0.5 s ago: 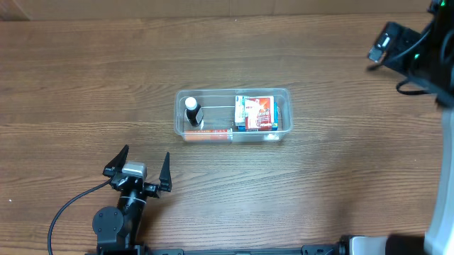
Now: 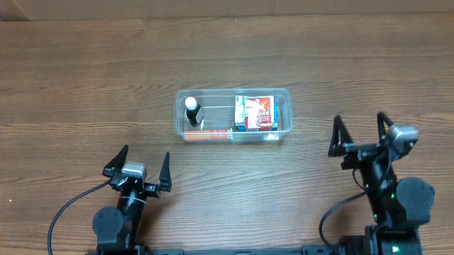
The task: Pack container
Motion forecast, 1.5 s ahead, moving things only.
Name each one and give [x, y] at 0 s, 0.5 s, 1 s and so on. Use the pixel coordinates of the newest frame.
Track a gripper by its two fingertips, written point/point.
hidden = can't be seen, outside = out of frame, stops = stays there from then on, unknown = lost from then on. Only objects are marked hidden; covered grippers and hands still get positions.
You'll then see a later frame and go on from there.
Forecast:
robot's right gripper: [336, 119]/[376, 115] [321, 145]/[359, 135] [316, 150]/[352, 141] [316, 150]/[351, 141]

